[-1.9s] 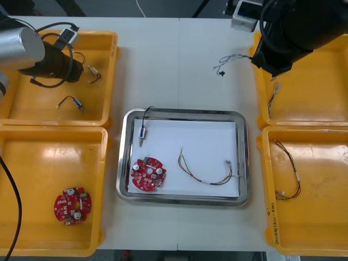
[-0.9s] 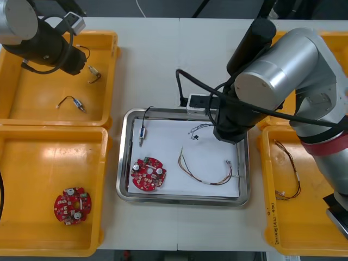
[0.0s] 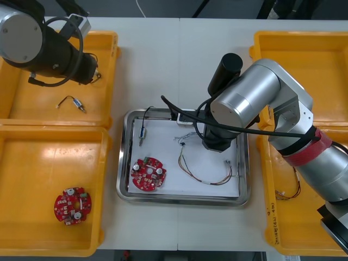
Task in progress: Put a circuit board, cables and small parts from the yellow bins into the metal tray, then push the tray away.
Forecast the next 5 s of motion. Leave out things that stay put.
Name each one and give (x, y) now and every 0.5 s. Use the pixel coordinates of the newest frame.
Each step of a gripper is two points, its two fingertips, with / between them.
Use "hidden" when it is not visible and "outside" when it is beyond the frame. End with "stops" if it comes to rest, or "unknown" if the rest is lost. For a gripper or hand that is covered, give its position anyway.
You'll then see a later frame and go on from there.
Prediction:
small motor with black wire: (90, 69) (89, 73) (91, 74) (93, 75) (94, 76) hidden hidden hidden hidden hidden hidden
left gripper: (87, 73)/(93, 72) (86, 75)/(92, 77) (88, 76)/(94, 78) (90, 77)/(96, 79) (96, 81)/(102, 83) (118, 97)/(125, 98) (140, 113)/(147, 114) (155, 126)/(161, 126) (157, 131)/(164, 132) (153, 126)/(164, 126) (150, 120)/(164, 121)
right gripper: (207, 138)/(208, 134) (207, 141)/(209, 133) (230, 128)/(234, 118) (253, 114)/(259, 103) (271, 103)/(278, 91) outside outside outside (345, 152)/(347, 137) (344, 152)/(347, 137) (342, 153)/(347, 137)

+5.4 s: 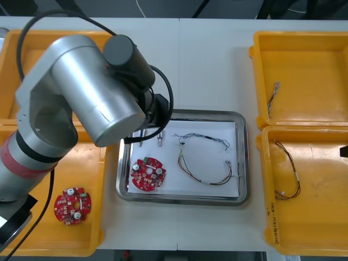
left gripper: (148, 116)/(164, 117) (109, 94)/(119, 89) (70, 93)/(70, 77) (46, 105)/(40, 86) (32, 121)/(25, 103) (20, 135)/(12, 116) (20, 136)/(12, 118) stops
right gripper: (340, 153)/(347, 137) (335, 148)/(347, 134) (303, 155)/(317, 141) (263, 168)/(273, 154) (227, 180)/(233, 166) (198, 192)/(199, 178) (194, 202)/(195, 188) (191, 212)/(191, 198) (188, 214)/(188, 201) (186, 212)/(186, 198) (185, 207)/(185, 193)

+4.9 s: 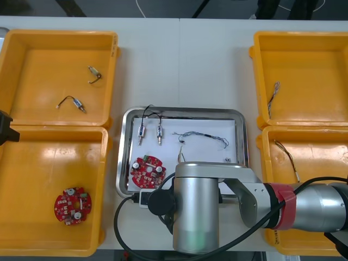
blue and white twisted cable: (201, 138) (199, 125) (201, 108) (203, 93) (208, 79) (207, 71) (202, 64) (202, 54) (204, 47) (204, 45) (204, 44)
small motor with black wire: (159, 129) (157, 119) (160, 102) (163, 88) (168, 73) (168, 65) (162, 60) (163, 51) (165, 44) (166, 41) (167, 39)
small motor with black wire: (142, 128) (142, 117) (144, 100) (147, 86) (152, 70) (152, 62) (145, 58) (146, 48) (149, 41) (150, 38) (151, 35)
metal tray lined with white paper: (183, 155) (182, 142) (185, 122) (189, 106) (192, 90) (191, 82) (188, 74) (190, 63) (192, 56) stops
round red circuit board: (147, 172) (147, 161) (151, 141) (154, 123) (158, 106) (157, 97) (155, 92) (156, 81) (159, 74) (160, 72) (161, 71)
multicoloured cable: (204, 170) (204, 156) (206, 136) (209, 118) (212, 103) (211, 94) (208, 85) (208, 74) (210, 67) stops
right gripper: (185, 210)/(185, 196) (185, 194)/(185, 181) (187, 171)/(187, 158) (186, 151)/(186, 138) (185, 131)/(185, 119) (183, 122)/(183, 110) (184, 114)/(184, 102) (185, 100)/(185, 89) (186, 92)/(186, 81) (186, 93)/(186, 82) (186, 96)/(186, 85)

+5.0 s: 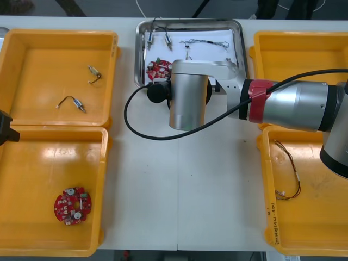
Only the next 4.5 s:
right gripper: (186, 96)/(186, 85) (192, 108)/(191, 95) (197, 116)/(193, 103) (214, 105)/(203, 93) (266, 94)/(255, 82) (331, 104)/(320, 93) outside outside outside (344, 143)/(347, 129)

